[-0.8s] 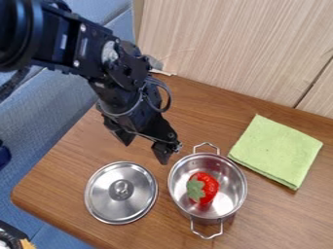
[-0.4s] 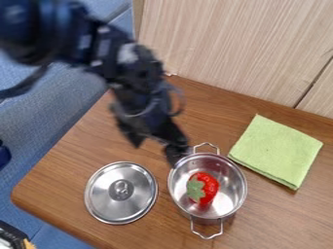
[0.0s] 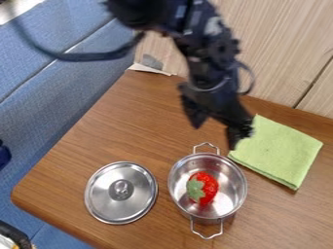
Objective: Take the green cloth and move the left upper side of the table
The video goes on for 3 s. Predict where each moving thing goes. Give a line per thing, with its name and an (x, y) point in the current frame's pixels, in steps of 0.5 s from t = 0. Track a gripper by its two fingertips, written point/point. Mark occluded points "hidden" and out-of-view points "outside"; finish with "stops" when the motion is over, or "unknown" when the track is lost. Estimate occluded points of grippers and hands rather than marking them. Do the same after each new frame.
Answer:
green cloth: (276, 151) (276, 151) (276, 151) (269, 145) (218, 123) (166, 103) (155, 102)
black robot gripper: (197, 127)/(233, 149) (248, 134)/(281, 159) (264, 143)/(293, 168) (258, 140)/(285, 163) (209, 119)/(236, 137) (158, 101)/(185, 112) (147, 100)/(175, 110)

